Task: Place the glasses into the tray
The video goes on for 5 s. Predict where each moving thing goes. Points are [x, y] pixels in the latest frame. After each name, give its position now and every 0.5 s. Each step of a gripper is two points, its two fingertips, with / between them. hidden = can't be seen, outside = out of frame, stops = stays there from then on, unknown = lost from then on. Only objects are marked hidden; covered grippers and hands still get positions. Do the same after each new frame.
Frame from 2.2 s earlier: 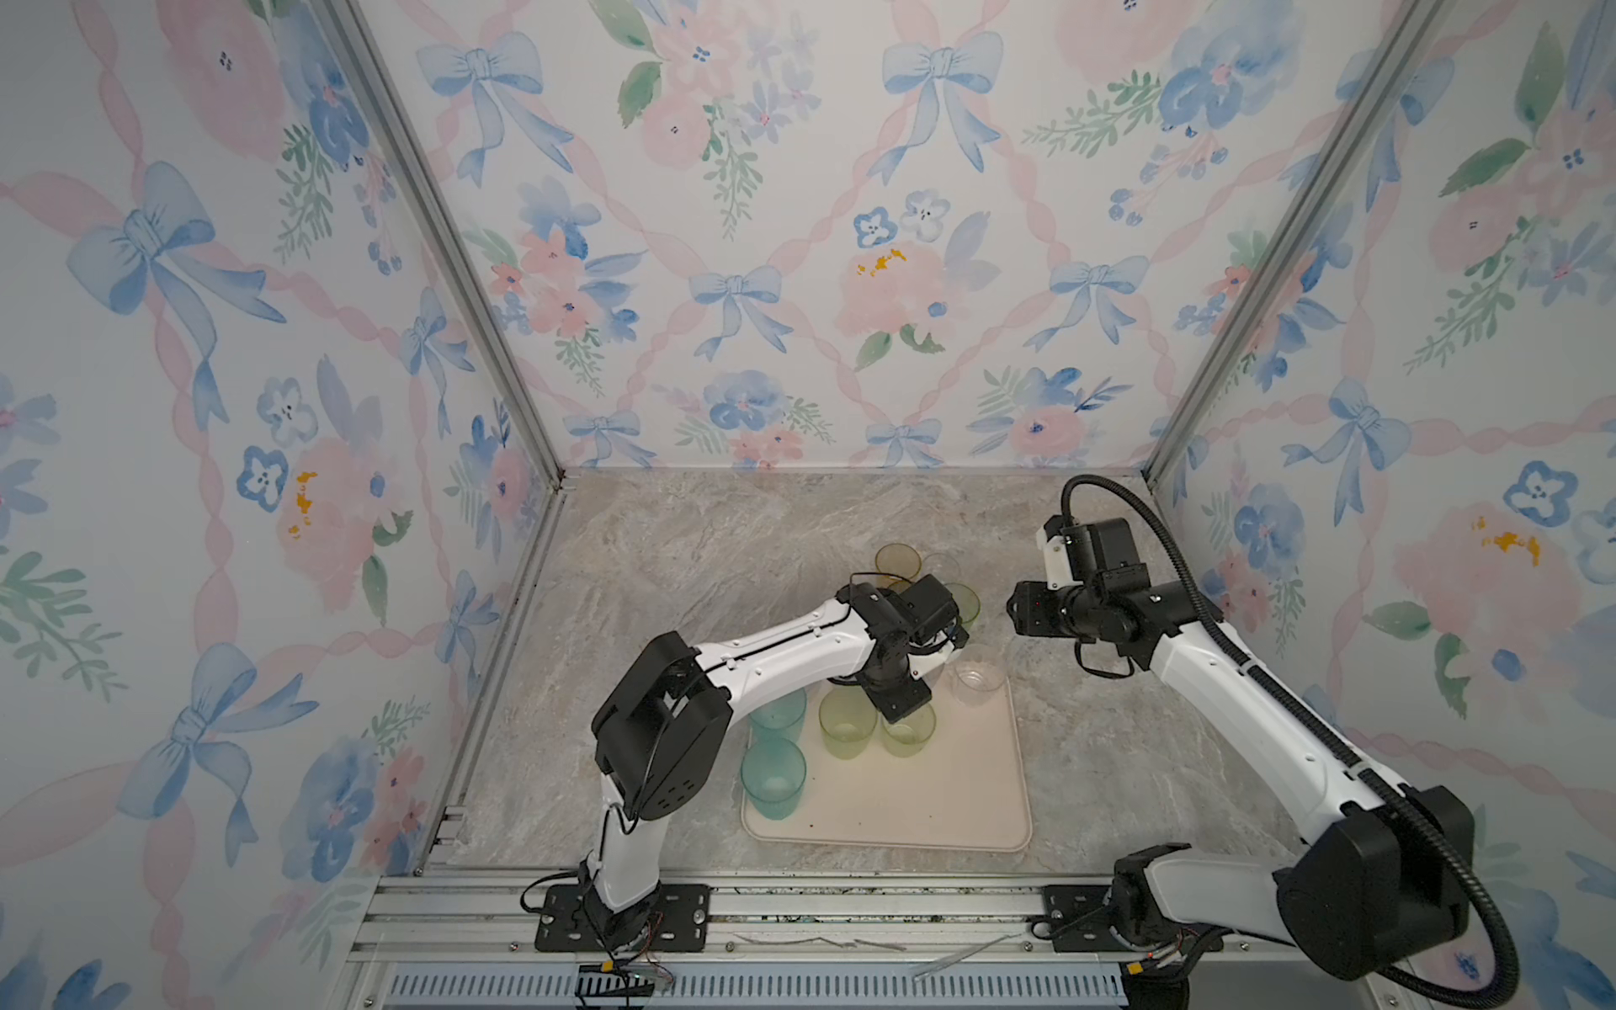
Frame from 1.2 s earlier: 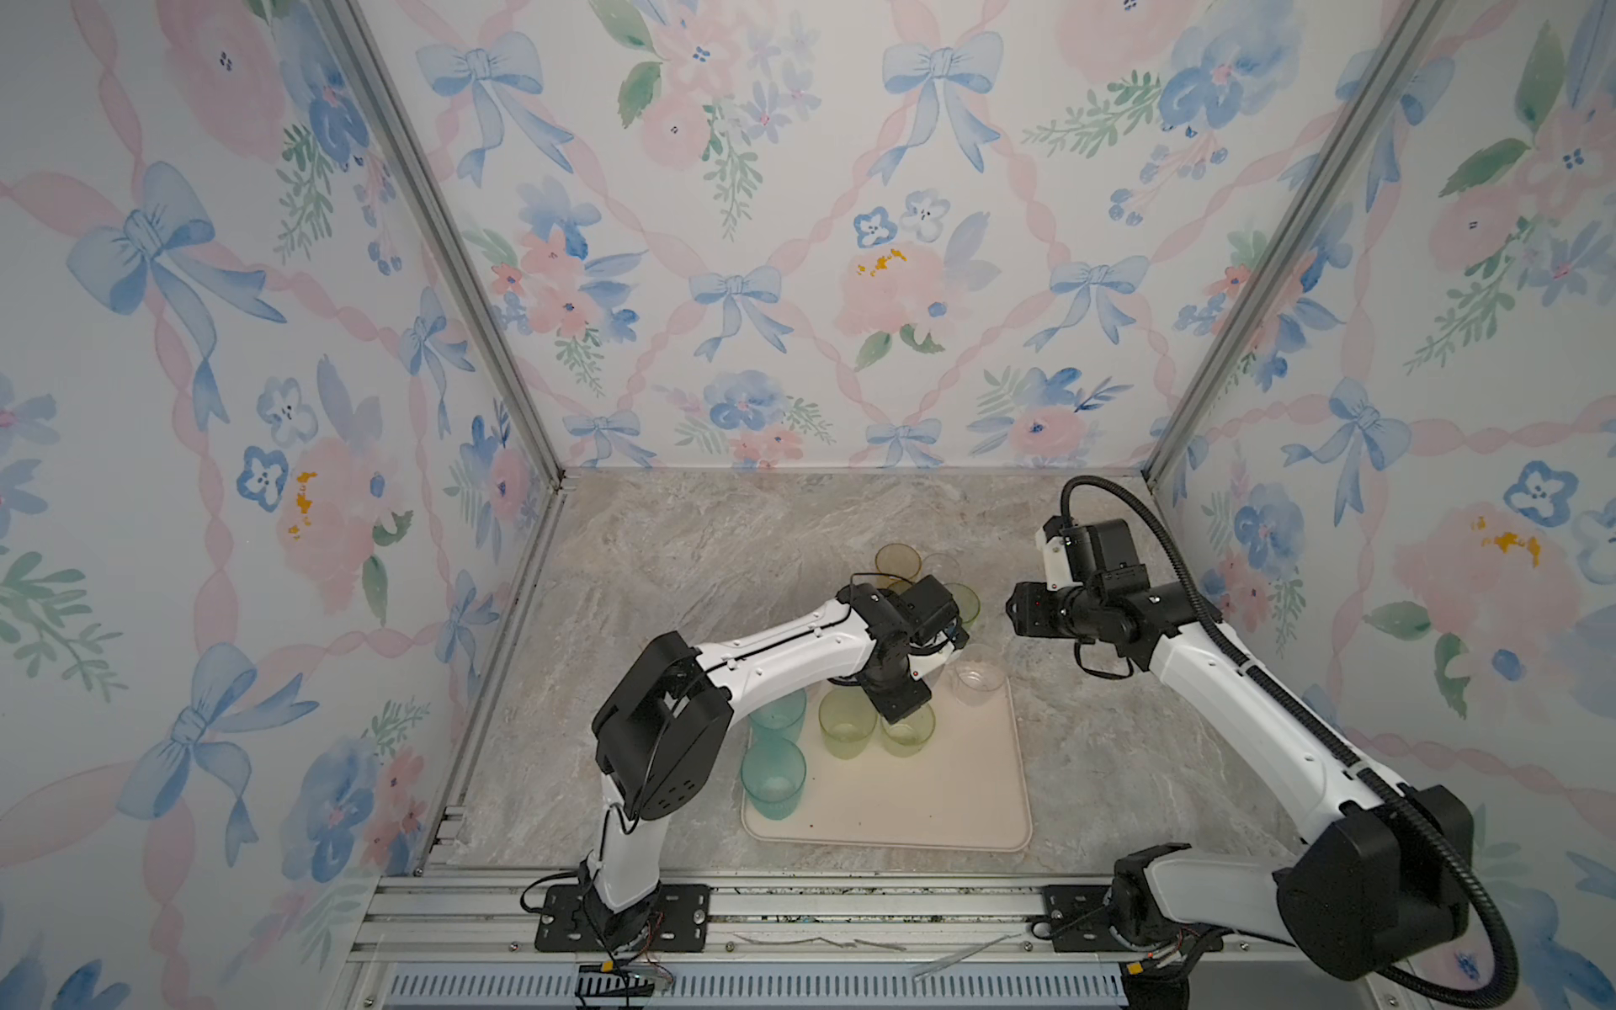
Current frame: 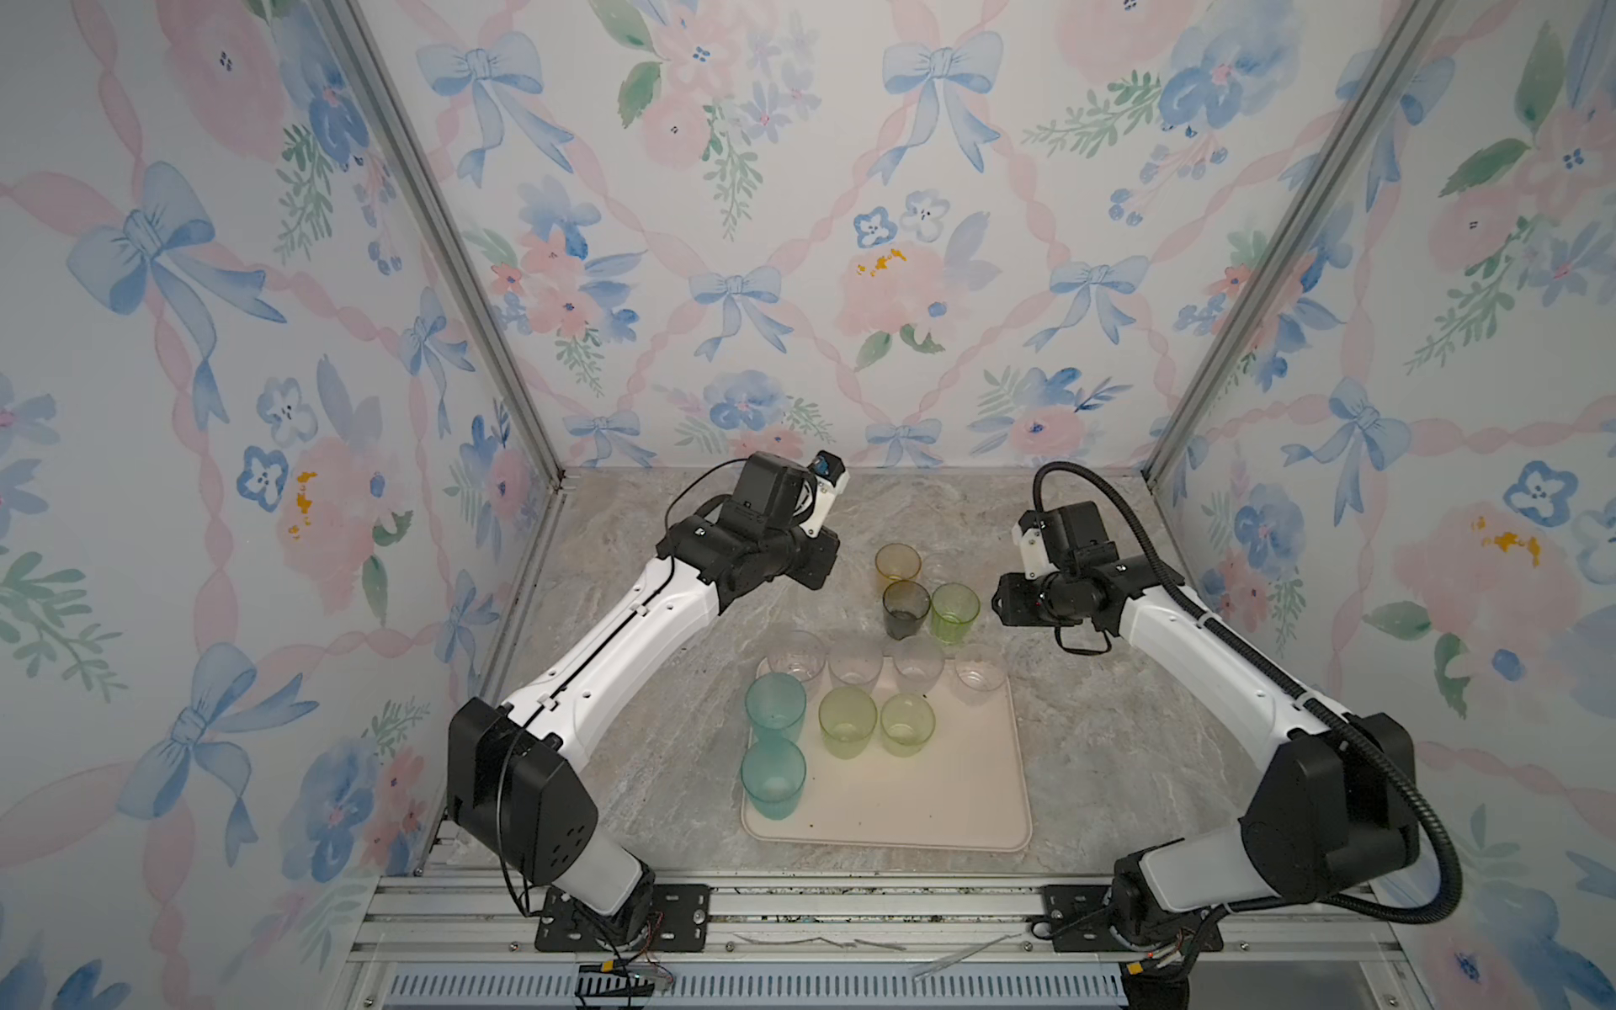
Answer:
green glass: [954, 611] [954, 611] [954, 611] [953, 611] [952, 611] [960, 609] [982, 602] [985, 636] [973, 698] [965, 726] [963, 724]
robot's left gripper: [825, 544]/[836, 549] [782, 538]/[793, 540] [782, 530]/[793, 532] [778, 531]/[789, 532] [776, 532]/[786, 534] [775, 538]/[785, 539] [774, 562]/[782, 563] stops
robot's right gripper: [995, 604]/[1020, 604] [977, 595]/[996, 595] [972, 597]/[986, 597] [968, 598]/[977, 598] [970, 602]/[974, 601] [978, 601]/[979, 601] [1020, 567]/[1021, 567] [1027, 659]/[1028, 658] [1005, 715]/[1007, 714] [993, 715]/[994, 715] [989, 715]/[990, 715]

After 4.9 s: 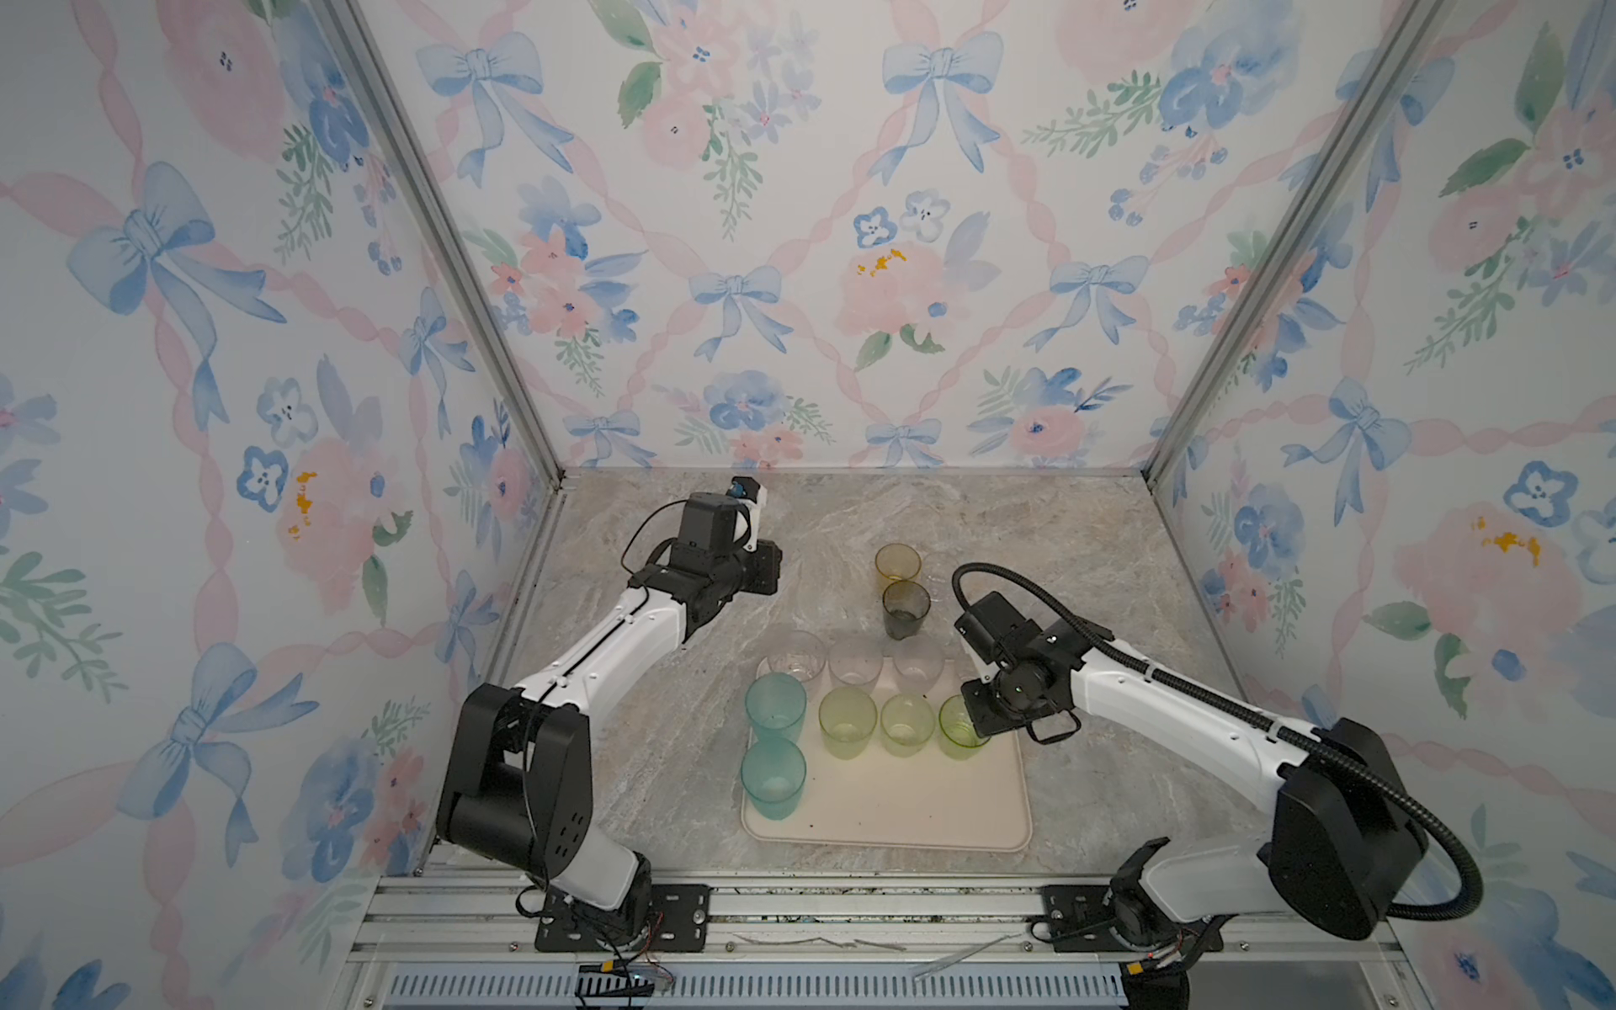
robot's left gripper: [770, 555]/[780, 556] [769, 554]/[781, 555] [769, 555]/[781, 556] [774, 554]/[786, 555] [833, 526]/[844, 529] [866, 532]/[876, 535] [869, 548]/[881, 552] [872, 549]/[884, 553] stops
robot's right gripper: [988, 716]/[989, 716] [990, 715]/[992, 714] [986, 716]/[998, 712] [984, 687]/[1012, 680] [1015, 622]/[1045, 619] stops

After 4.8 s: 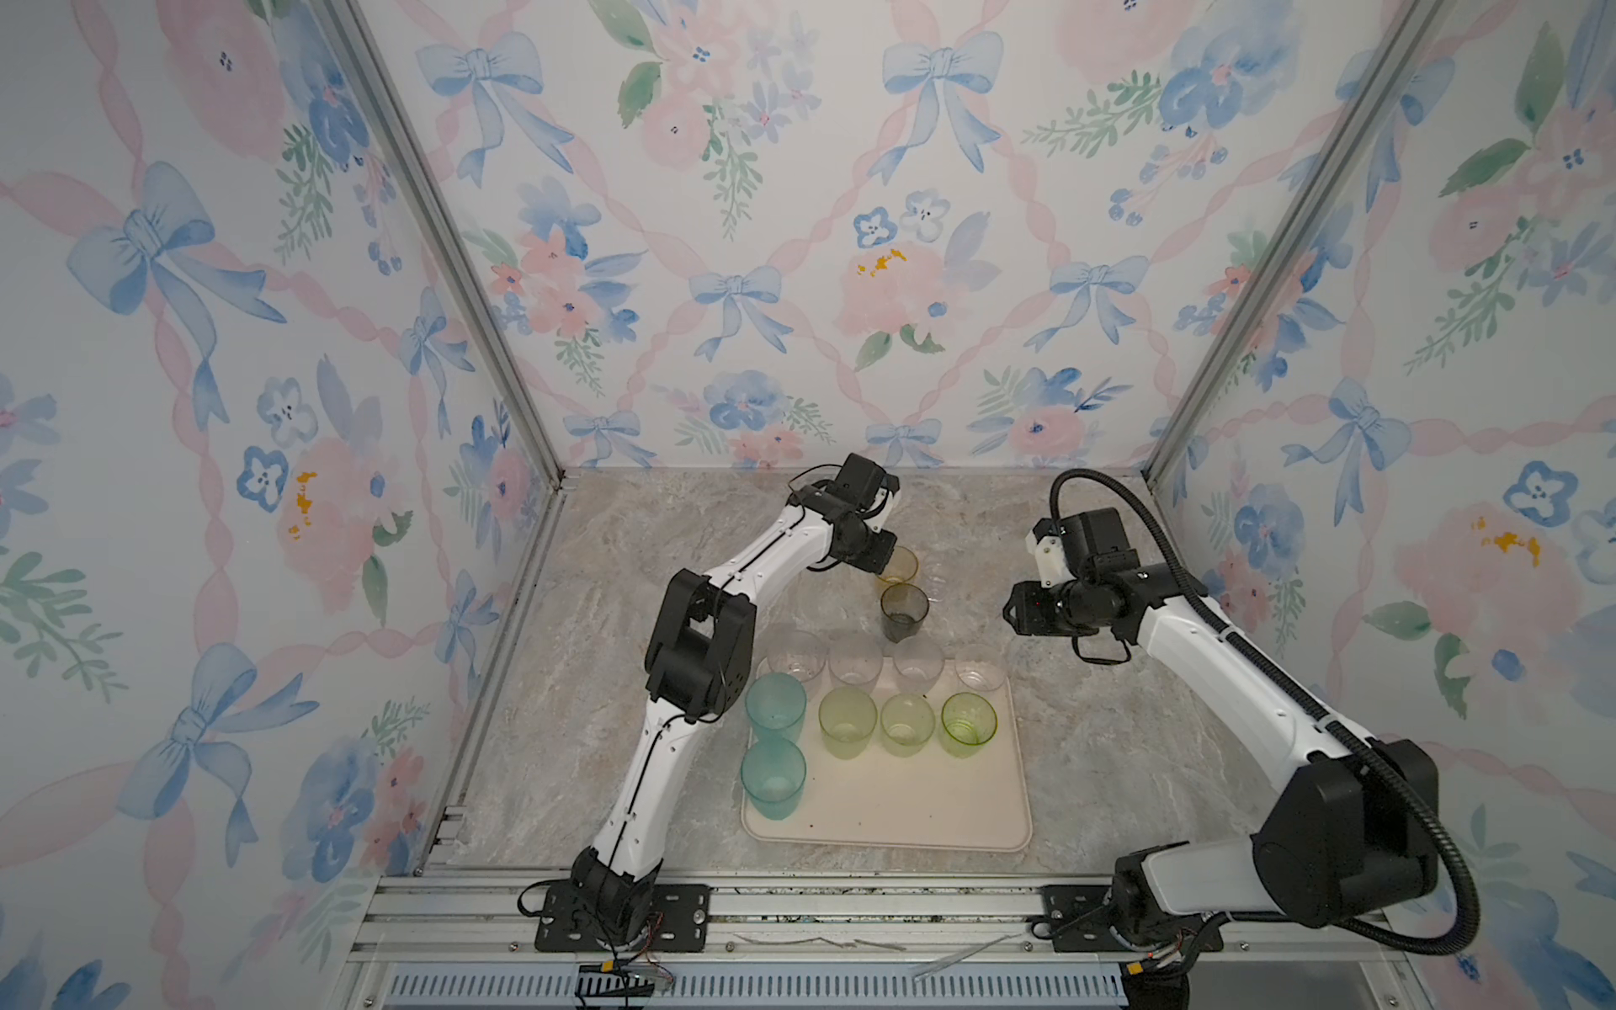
amber glass: [894, 571] [894, 571] [889, 557] [879, 541] [875, 597] [880, 717] [875, 791] [864, 799] stops
robot's left gripper: [879, 558]/[883, 559] [881, 557]/[881, 557] [873, 549]/[873, 549] [865, 507]/[865, 507] [859, 577]/[859, 577] [881, 699]/[881, 699] [870, 775]/[870, 775] [854, 776]/[854, 776] [846, 769]/[846, 769] [841, 762]/[844, 766] [839, 756]/[844, 765]

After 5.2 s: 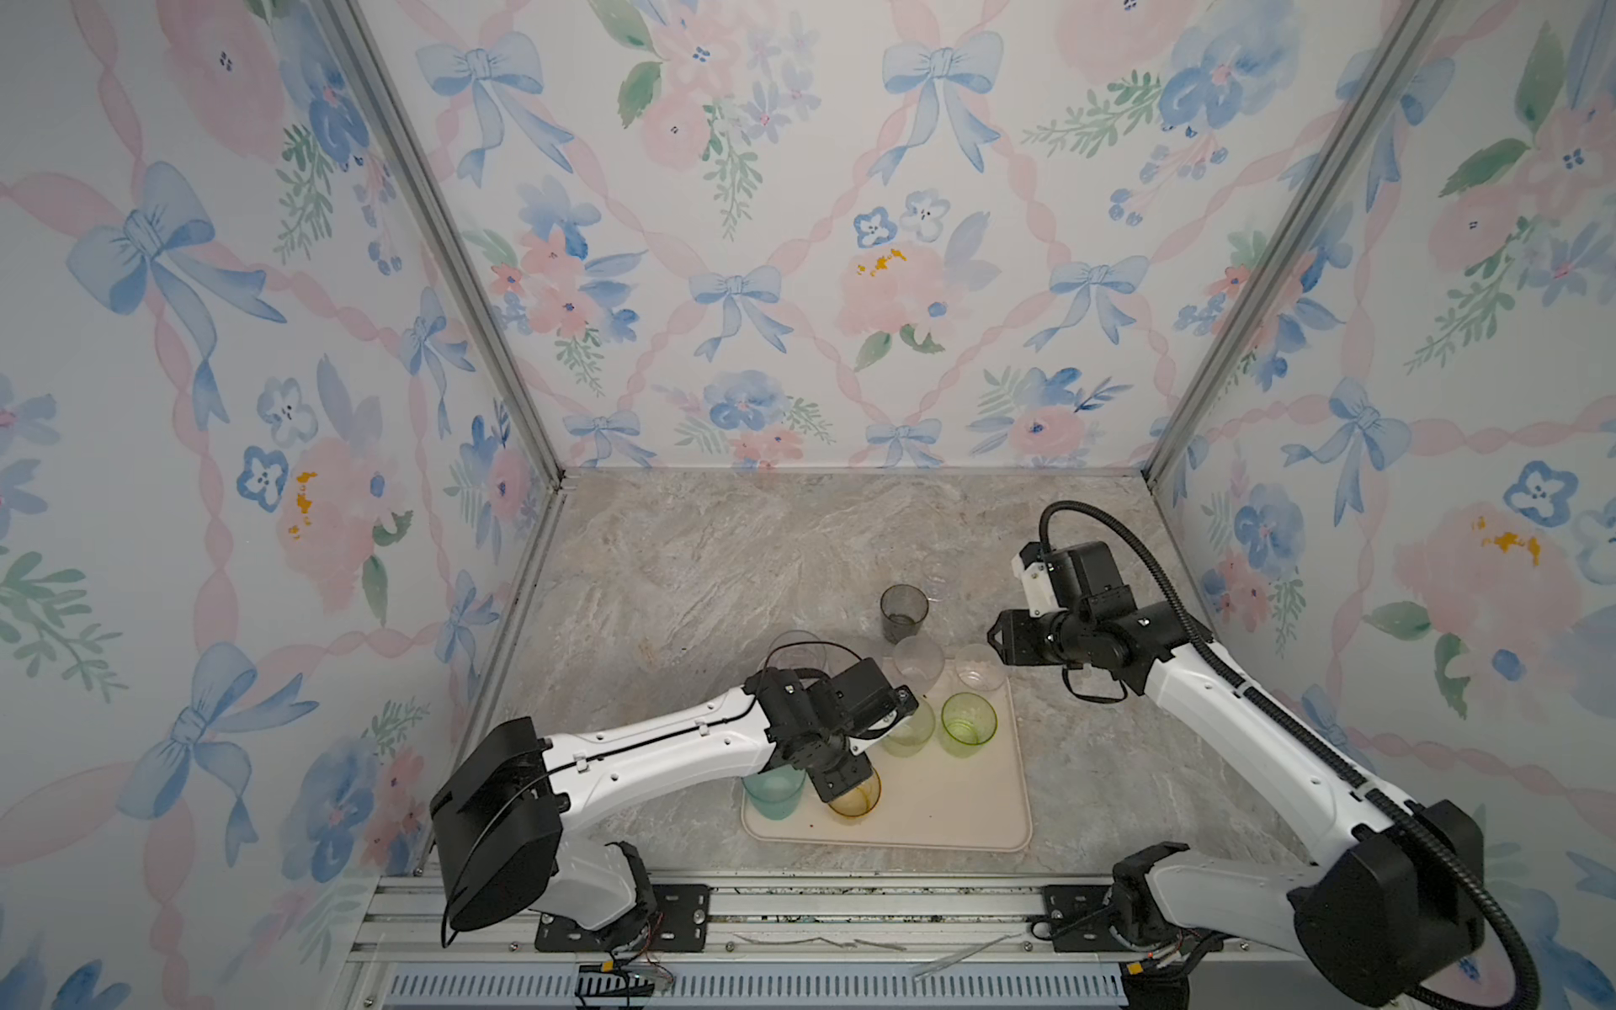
smoky grey glass: [901, 611] [901, 611] [901, 611] [901, 611] [901, 611] [901, 611] [901, 611] [899, 610] [899, 602] [921, 625] [943, 692]
robot's left gripper: [840, 757]/[846, 766] [850, 736]/[856, 745] [822, 620]/[831, 626] [800, 565]/[812, 568] [801, 560]/[812, 562] [799, 560]/[810, 562] stops
robot's right gripper: [989, 638]/[1017, 637] [980, 635]/[1007, 633] [964, 618]/[991, 616] [936, 602]/[956, 599] [924, 608]/[939, 606] [919, 605]/[932, 603] [916, 603]/[926, 601] [916, 603]/[921, 603] [920, 597]/[921, 597] [953, 570]/[954, 570] [966, 674]/[967, 673]

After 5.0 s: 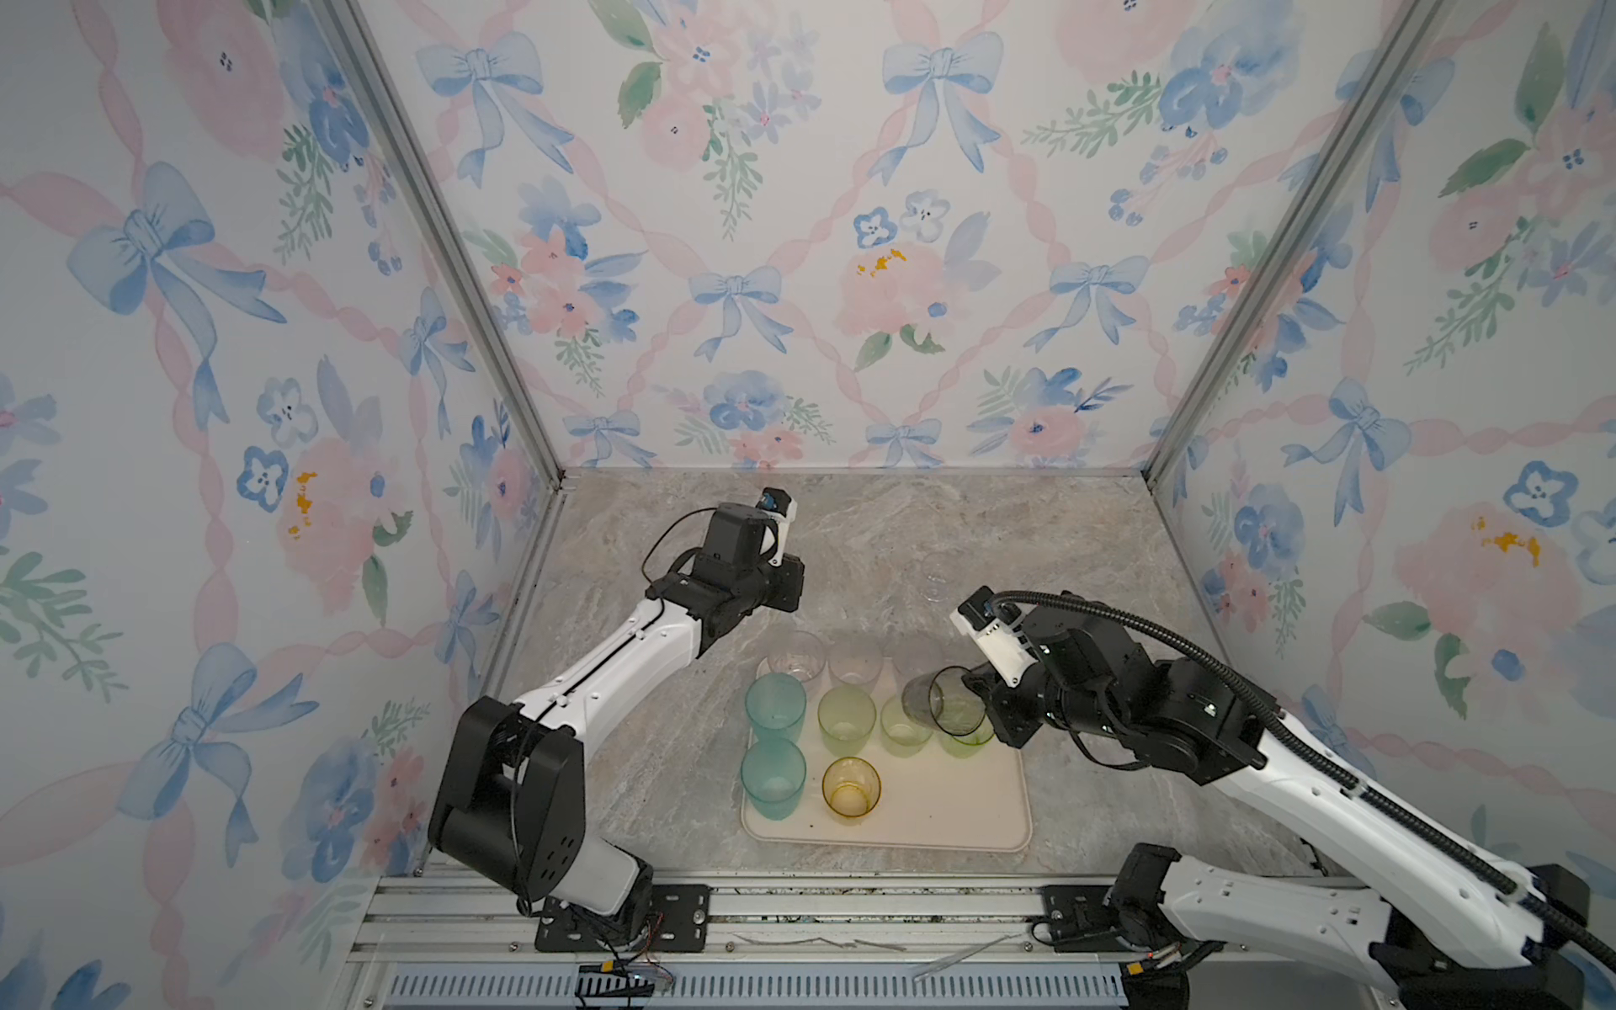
smoky grey glass: [944, 699] [933, 755] [922, 783] stops
robot's left gripper: [791, 568]/[802, 570] [792, 565]/[803, 567] [793, 565]/[804, 567] [792, 565]/[803, 567] [791, 564]/[802, 566] [791, 564]/[803, 567] [792, 565]/[804, 567] [865, 543]/[876, 547] [903, 550]/[914, 555] [923, 551]/[934, 556] [925, 553]/[934, 557]
robot's right gripper: [966, 680]/[968, 678] [948, 740]/[949, 739] [936, 771]/[937, 770] [932, 777]/[933, 776] [929, 775]/[930, 774] [928, 776]/[935, 767] [927, 740]/[943, 721] [1021, 633]/[1051, 628] [1032, 608]/[1061, 609] [1017, 604]/[1043, 607] [1013, 600]/[1039, 603]

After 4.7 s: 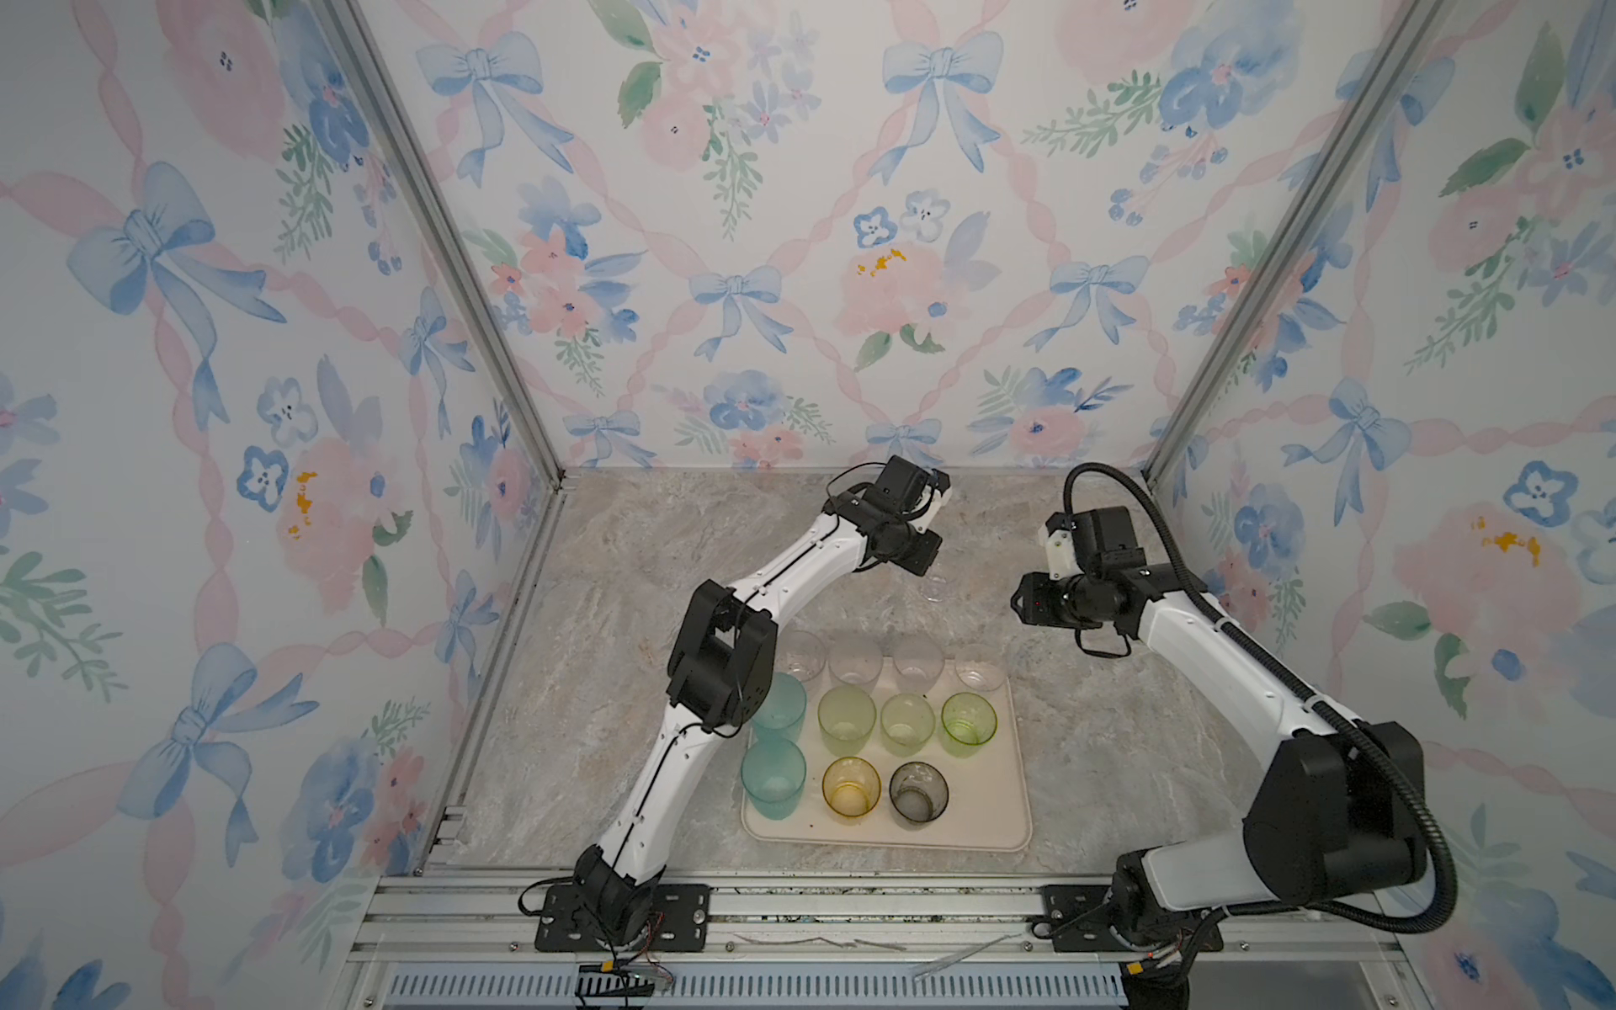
clear glass: [937, 578] [937, 578] [937, 578] [937, 578] [937, 580] [936, 572] [934, 556] [932, 541] [950, 598] [975, 711] [990, 795]
robot's left gripper: [923, 551]/[933, 556] [925, 553]/[934, 558] [923, 558]/[932, 563] [924, 556]/[934, 561] [926, 558]/[932, 561] [928, 561]/[930, 561] [925, 560]/[926, 560] [921, 524]/[921, 524] [941, 571]/[942, 572] [971, 692]/[971, 693] [994, 775]/[994, 776]
robot's right gripper: [1014, 603]/[1040, 605] [1015, 601]/[1041, 604] [1017, 602]/[1043, 606] [1021, 602]/[1046, 606] [1023, 600]/[1048, 604] [1024, 600]/[1049, 604] [1024, 603]/[1049, 607] [1032, 602]/[1057, 607] [1037, 617]/[1063, 622] stops

